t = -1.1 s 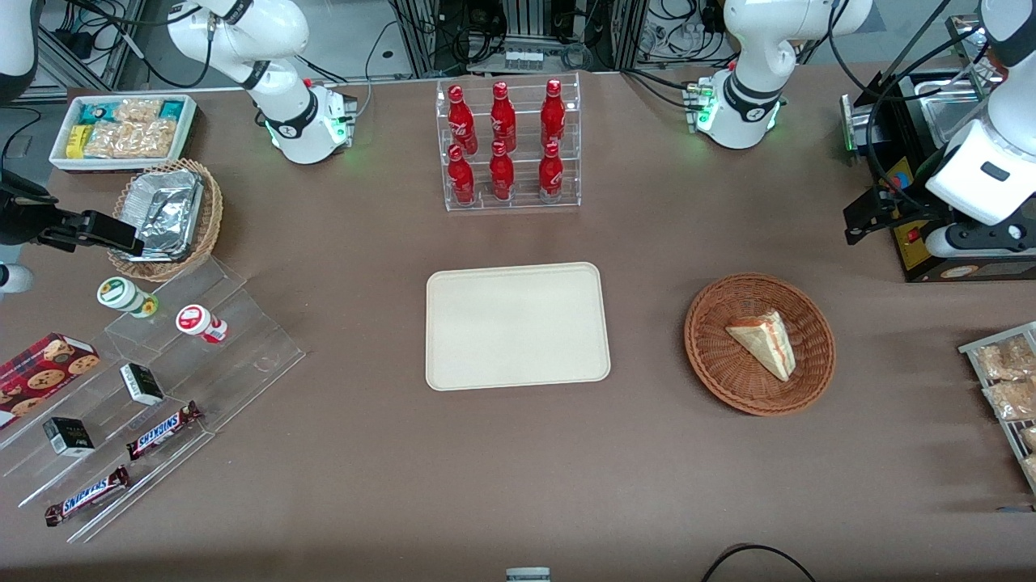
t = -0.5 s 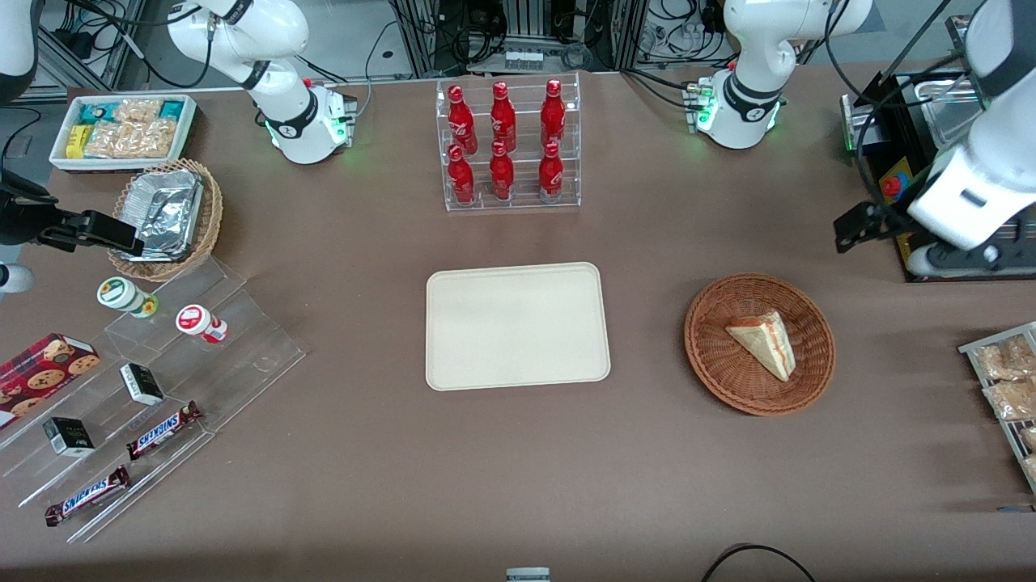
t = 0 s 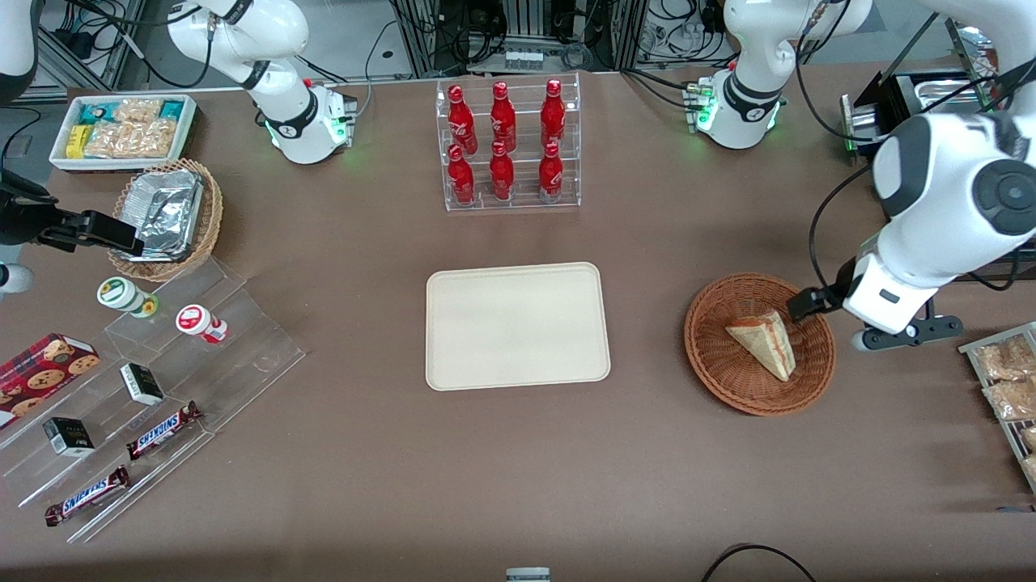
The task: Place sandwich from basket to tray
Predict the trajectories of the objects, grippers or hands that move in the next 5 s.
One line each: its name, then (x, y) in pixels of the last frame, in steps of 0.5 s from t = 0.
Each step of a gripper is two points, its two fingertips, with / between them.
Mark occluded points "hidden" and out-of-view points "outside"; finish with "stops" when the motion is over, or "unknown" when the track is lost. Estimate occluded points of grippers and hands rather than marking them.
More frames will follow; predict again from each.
triangular sandwich: (766, 343) (766, 343) (766, 343) (766, 343) (768, 345) (757, 350) (679, 345) (603, 337) (543, 333) (534, 325) (526, 317)
gripper: (797, 316)/(849, 306) (775, 337)/(814, 315) (761, 331)/(798, 309) (757, 338)/(791, 316) (758, 341)/(776, 329) (781, 339)/(788, 334) (699, 328)/(707, 325) (590, 312)/(598, 311) (533, 313)/(540, 313) (517, 298)/(524, 298) (502, 301)/(527, 301)

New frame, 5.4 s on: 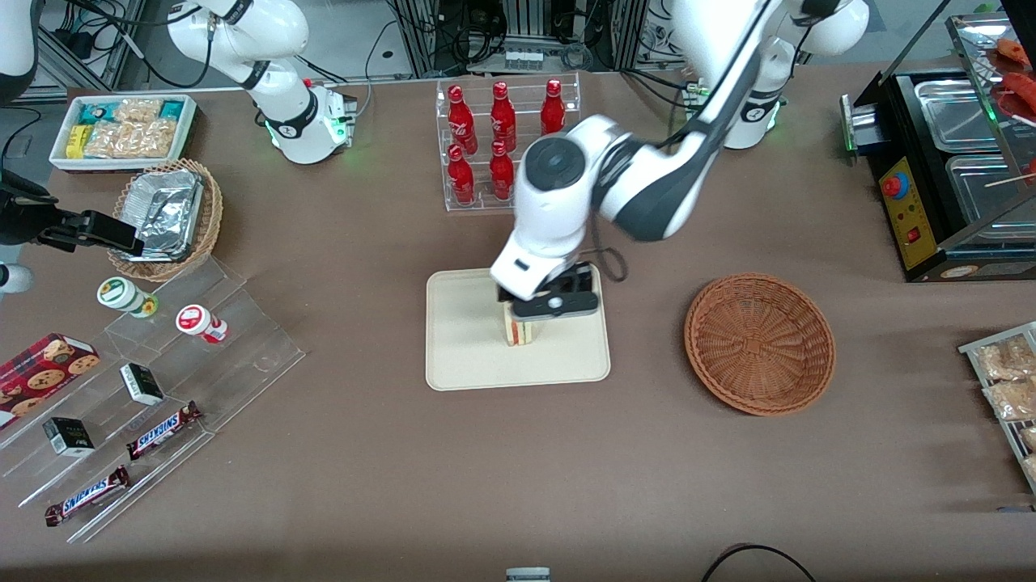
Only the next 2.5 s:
gripper: (518, 307)/(568, 302) (642, 277)/(701, 262) (764, 245)/(829, 236) (819, 245)/(885, 241) (837, 247)/(904, 245) (861, 235)/(930, 235)

